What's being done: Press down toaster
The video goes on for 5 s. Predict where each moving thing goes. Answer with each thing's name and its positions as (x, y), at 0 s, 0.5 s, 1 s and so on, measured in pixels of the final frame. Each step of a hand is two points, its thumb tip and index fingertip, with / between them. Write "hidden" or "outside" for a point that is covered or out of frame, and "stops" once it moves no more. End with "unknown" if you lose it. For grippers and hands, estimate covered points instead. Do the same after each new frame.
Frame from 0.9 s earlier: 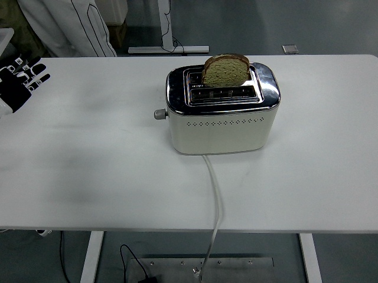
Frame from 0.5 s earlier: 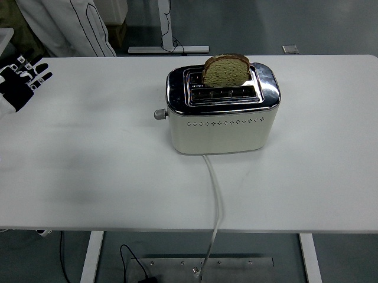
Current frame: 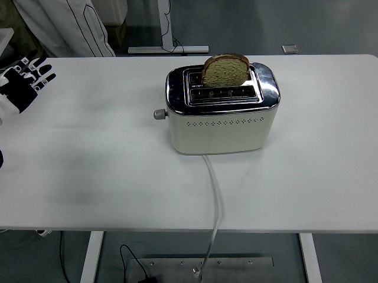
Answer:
black and white robot hand: (33, 80)/(37, 51) (34, 83)/(38, 54) (34, 80)/(38, 51) (35, 79)/(39, 50) (58, 67)/(54, 36) (83, 69)/(78, 31) (93, 109)/(103, 60) (99, 144)/(121, 93) (108, 151)/(136, 103) (121, 153)/(151, 106) (122, 156)/(151, 109)

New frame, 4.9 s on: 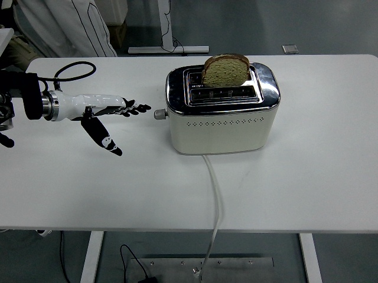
gray toaster lever: (160, 114) (160, 114) (160, 116) (161, 119) (162, 123) (161, 120) (159, 113) stops
slice of bread: (226, 74) (226, 74) (226, 75) (226, 79) (226, 83) (225, 78) (225, 69) stops
black and white robot hand: (122, 155)/(151, 108) (124, 157)/(153, 111) (128, 159)/(156, 114) (132, 161)/(159, 117) (133, 166)/(160, 122) (133, 172)/(158, 130) (122, 171)/(146, 129) (110, 123)/(132, 76) (94, 43)/(94, 27) (75, 6)/(64, 0) (62, 26)/(52, 10)

